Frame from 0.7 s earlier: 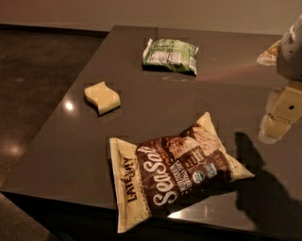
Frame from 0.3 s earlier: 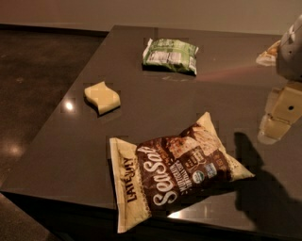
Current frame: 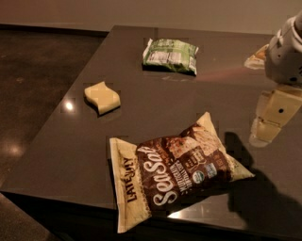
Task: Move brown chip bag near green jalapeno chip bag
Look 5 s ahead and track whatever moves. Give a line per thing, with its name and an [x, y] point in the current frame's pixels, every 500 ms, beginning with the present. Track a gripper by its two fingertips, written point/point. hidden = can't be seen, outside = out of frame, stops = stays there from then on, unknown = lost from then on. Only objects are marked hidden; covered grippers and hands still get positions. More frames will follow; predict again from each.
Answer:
brown chip bag: [173, 170] [173, 170] [173, 170] [173, 170] [173, 170] [172, 169] [172, 167] [174, 155] [175, 137] [174, 134] [168, 116]
robot gripper: [257, 144]/[246, 64] [235, 157]/[218, 78] [221, 170]/[198, 91] [213, 181]/[186, 102] [208, 190]/[177, 110] [200, 179]/[179, 121] [192, 168]/[181, 133] [190, 152]/[187, 133] [191, 131]/[190, 116] [189, 129]/[188, 114] [183, 112]/[182, 99]

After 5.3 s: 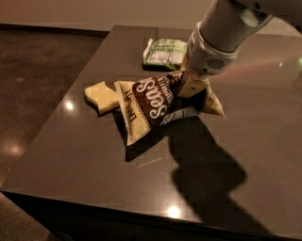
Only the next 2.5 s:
brown chip bag: [164, 101] [172, 82] [182, 71] [190, 67] [197, 66] [198, 73]
robot gripper: [178, 98]/[177, 86] [186, 80]/[185, 69] [194, 69]/[193, 59] [201, 66]/[199, 56] [206, 64]/[203, 55] [206, 77]/[202, 53]

